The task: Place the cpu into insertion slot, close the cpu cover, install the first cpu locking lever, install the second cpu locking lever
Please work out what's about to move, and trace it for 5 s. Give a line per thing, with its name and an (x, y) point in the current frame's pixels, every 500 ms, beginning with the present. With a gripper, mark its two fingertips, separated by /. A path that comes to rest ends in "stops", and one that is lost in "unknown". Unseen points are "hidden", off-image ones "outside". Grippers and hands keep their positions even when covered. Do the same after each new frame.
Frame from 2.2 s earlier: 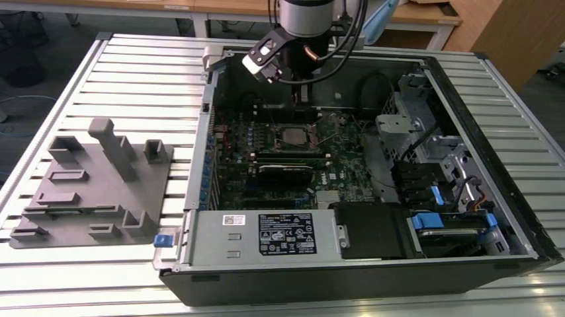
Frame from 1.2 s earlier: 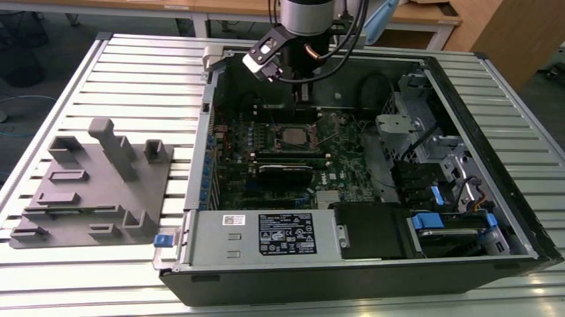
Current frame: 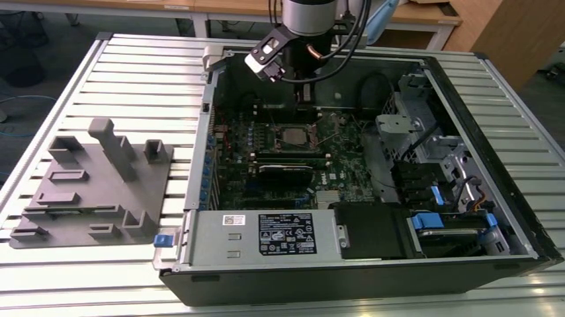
gripper: (301, 124)/(301, 124) (302, 124)/(302, 124) (303, 124)/(303, 124) (305, 124)/(305, 124) (308, 124)/(308, 124) (311, 124)/(311, 124) (313, 124)/(313, 124) stops

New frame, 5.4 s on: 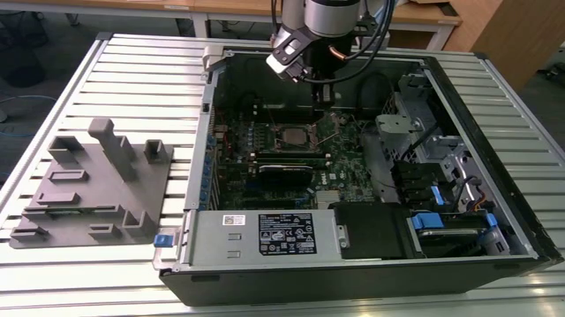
gripper: (317, 124)/(317, 124) (317, 124)/(317, 124) (321, 124)/(321, 124) (325, 124)/(325, 124) (329, 124)/(329, 124) (332, 124)/(332, 124) (336, 124)/(336, 124) (340, 124)/(340, 124) (344, 124)/(344, 124) stops

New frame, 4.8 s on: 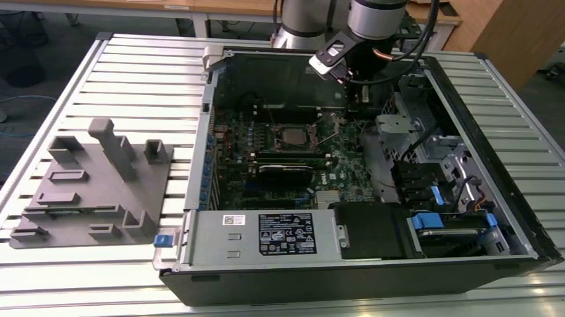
metal cpu cover: (325, 129) (325, 129) (325, 129) (325, 129) (325, 129) (325, 129) (325, 129) (325, 129) (325, 129) (319, 130) (312, 131)
gripper: (348, 124)/(347, 124) (346, 124)/(346, 124) (346, 124)/(346, 124) (346, 124)/(346, 124) (346, 126)/(346, 125) (348, 127)/(348, 127) (349, 129)/(349, 129) (348, 131)/(348, 131) (348, 131)/(348, 131) (345, 131)/(345, 131) (336, 131)/(336, 131)

